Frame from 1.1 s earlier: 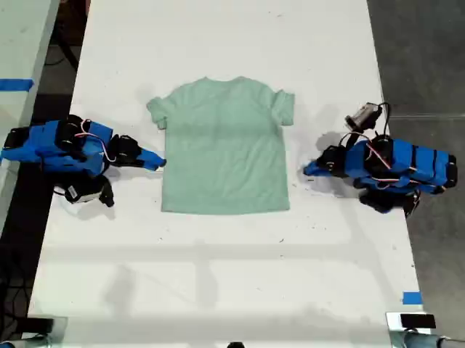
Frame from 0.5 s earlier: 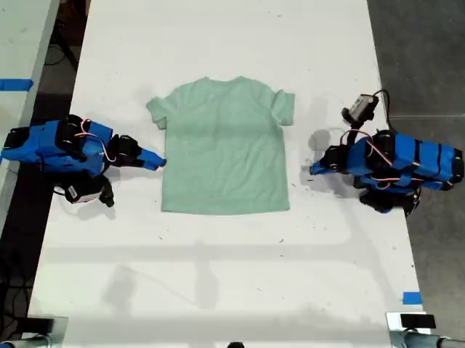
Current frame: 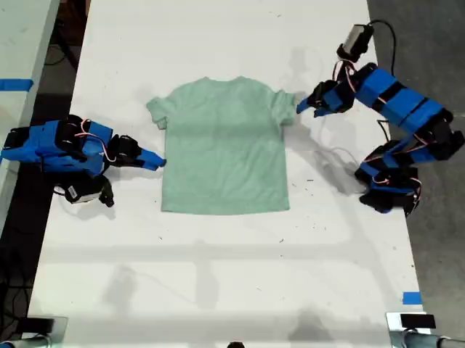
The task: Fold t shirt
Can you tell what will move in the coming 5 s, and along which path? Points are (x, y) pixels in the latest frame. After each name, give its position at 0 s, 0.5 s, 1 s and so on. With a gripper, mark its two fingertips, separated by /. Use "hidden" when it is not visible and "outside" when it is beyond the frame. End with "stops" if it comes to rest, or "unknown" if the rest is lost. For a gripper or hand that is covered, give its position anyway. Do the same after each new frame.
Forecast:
robot's left gripper: (161, 169)/(164, 167) (161, 169)/(164, 167) (161, 169)/(164, 167) (161, 169)/(164, 167) (161, 169)/(164, 167) (161, 169)/(164, 167) (161, 169)/(164, 167) (161, 169)/(164, 167) (161, 169)/(164, 167) (158, 177)/(160, 176) (162, 161)/(162, 161)
robot's right gripper: (311, 109)/(322, 113) (296, 99)/(304, 102) (278, 92)/(280, 93) (236, 108)/(242, 109) (298, 89)/(299, 90) (312, 174)/(312, 174) (310, 186)/(311, 186) stops

